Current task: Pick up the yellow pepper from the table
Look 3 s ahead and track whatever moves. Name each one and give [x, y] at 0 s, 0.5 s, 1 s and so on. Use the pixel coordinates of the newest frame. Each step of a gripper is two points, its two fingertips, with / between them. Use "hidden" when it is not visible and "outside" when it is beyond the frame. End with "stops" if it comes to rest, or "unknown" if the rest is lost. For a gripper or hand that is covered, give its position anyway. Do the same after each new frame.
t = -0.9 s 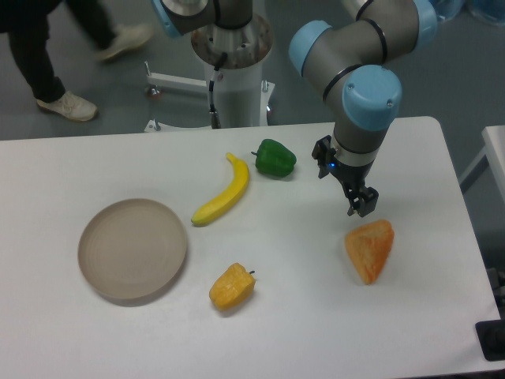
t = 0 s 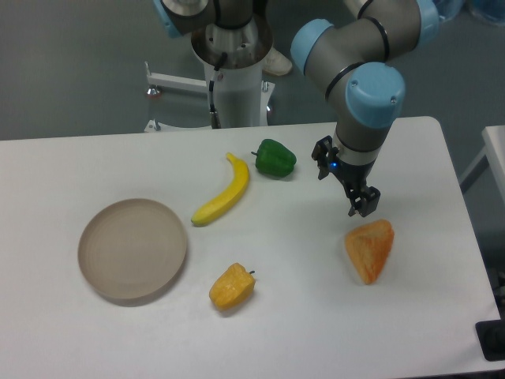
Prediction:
yellow pepper: [232, 287] [232, 287] [232, 287] [231, 287] [229, 291] [261, 256] [294, 222]
black robot gripper: [321, 177]/[352, 214] [284, 205]/[316, 240] [247, 233]/[280, 267] [218, 259]/[251, 290] [216, 276]/[247, 302] [251, 240]/[279, 267] [287, 204]/[311, 233]

